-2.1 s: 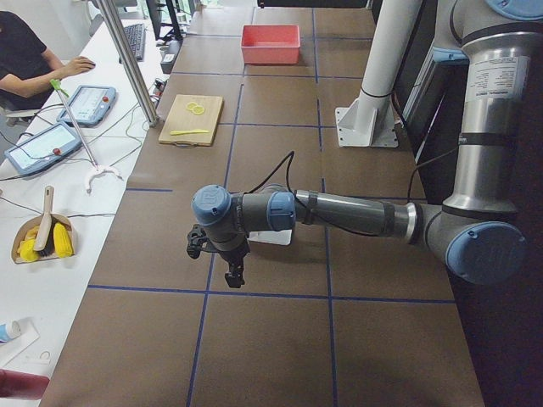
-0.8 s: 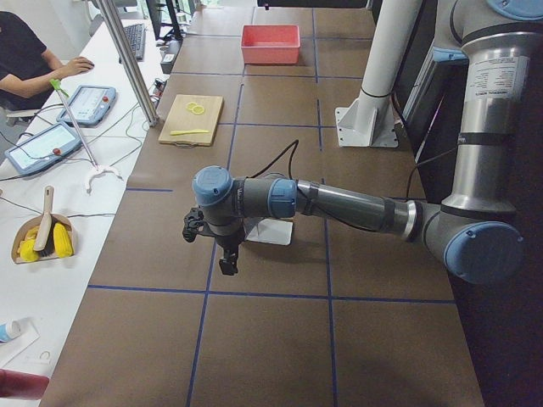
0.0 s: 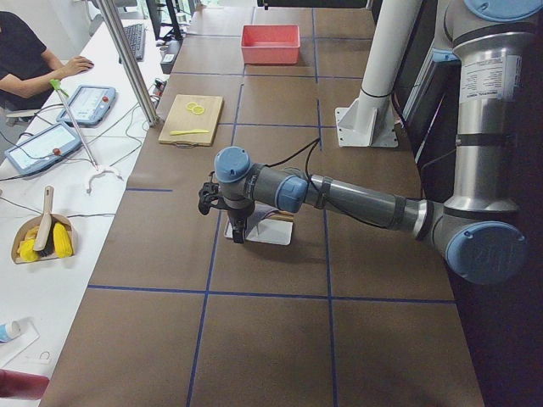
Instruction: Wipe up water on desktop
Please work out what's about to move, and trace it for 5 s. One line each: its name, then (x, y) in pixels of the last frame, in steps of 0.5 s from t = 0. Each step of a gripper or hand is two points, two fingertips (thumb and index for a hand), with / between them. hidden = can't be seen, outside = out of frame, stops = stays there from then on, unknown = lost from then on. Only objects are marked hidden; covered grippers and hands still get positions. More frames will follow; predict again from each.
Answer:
dark grey cloth: (247, 220) (247, 220) (247, 220) (247, 220) (246, 219) (245, 205) (244, 178) (243, 150) (250, 135) (258, 121) (265, 106)
left gripper: (238, 243)/(241, 239) (241, 231)/(244, 227) (241, 222)/(243, 218) (240, 215)/(243, 211) (240, 214)/(242, 211) (240, 198)/(242, 197) (240, 169)/(242, 168) (240, 140)/(242, 138) (249, 125)/(251, 123) (258, 110)/(260, 108) (268, 95)/(269, 94)
right gripper: (265, 10)/(266, 8) (265, 14)/(267, 12) (266, 15)/(268, 14) (266, 16)/(268, 14) (266, 16)/(268, 14) (265, 19)/(267, 17) (263, 26)/(265, 23) (261, 32)/(263, 29) (268, 41)/(270, 39) (276, 50)/(278, 48) (283, 60)/(286, 58)

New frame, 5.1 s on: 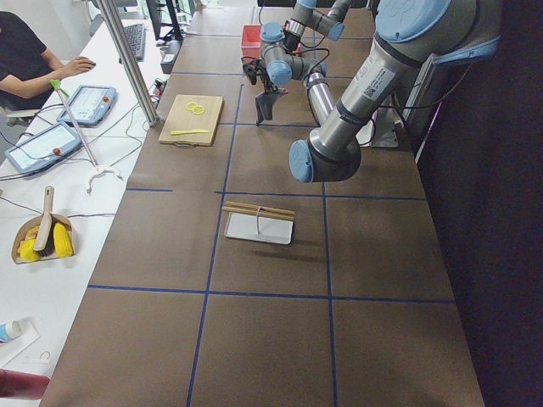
dark grey cloth: (266, 104) (268, 100) (270, 95) (273, 91) (274, 90) (274, 89) (277, 84) (281, 78) (283, 76) (283, 78) (282, 81)
left gripper: (269, 93)/(271, 92) (271, 89)/(273, 87) (274, 85)/(276, 83) (277, 81)/(279, 79) (277, 81)/(280, 78) (277, 81)/(281, 78) (264, 92)/(269, 90) (250, 105)/(256, 103) (239, 116)/(247, 113) (235, 123)/(242, 120) (232, 130)/(238, 128)
right gripper: (284, 61)/(287, 59) (287, 61)/(289, 59) (288, 63)/(291, 61) (288, 67)/(292, 66) (287, 71)/(290, 69) (285, 74)/(288, 72) (287, 70)/(289, 69) (289, 67)/(291, 66) (289, 66)/(291, 65) (287, 69)/(289, 68) (285, 73)/(287, 72)
human hand on the left: (87, 62)/(95, 64) (87, 62)/(95, 64) (87, 62)/(95, 64) (87, 62)/(95, 64) (87, 62)/(95, 64) (87, 62)/(95, 64) (76, 71)/(83, 74) (63, 80)/(69, 83) (55, 87)/(60, 91) (54, 92)/(59, 95) (52, 96)/(57, 100)

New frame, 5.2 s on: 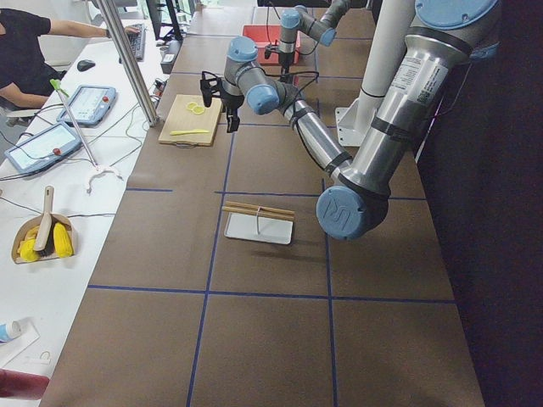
dark grey cloth: (282, 82) (280, 78) (287, 91) (286, 90) (279, 65) (270, 27) (271, 27) (272, 29) (273, 32) (272, 38) (271, 43)
left gripper: (230, 133)/(236, 131) (228, 152)/(234, 149) (230, 163)/(236, 160) (233, 168)/(239, 165) (236, 171)/(242, 167) (237, 172)/(243, 169) (237, 172)/(243, 169) (238, 172)/(244, 169) (238, 172)/(244, 170) (240, 175)/(246, 173) (241, 190)/(246, 188)
right gripper: (284, 75)/(286, 73) (280, 69)/(282, 68) (285, 83)/(287, 81) (283, 83)/(285, 81) (278, 55)/(280, 53) (272, 13)/(274, 11) (271, 13)/(273, 11) (271, 16)/(273, 14) (271, 19)/(273, 17) (269, 22)/(272, 20) (267, 24)/(270, 22)
human hand on the right: (131, 35)/(139, 31) (80, 48)/(86, 49) outside outside outside outside outside outside outside outside outside

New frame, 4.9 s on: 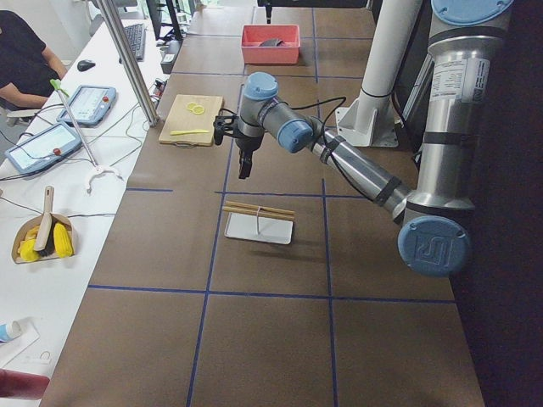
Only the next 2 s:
left gripper: (242, 179)/(248, 176) (234, 255)/(239, 252) (236, 274)/(240, 272) (238, 286)/(243, 283) (240, 293)/(244, 291)
human hand on the left: (52, 98)/(57, 102) (52, 98)/(57, 102) (53, 91)/(58, 96) (54, 84)/(59, 89) (54, 79)/(59, 84)

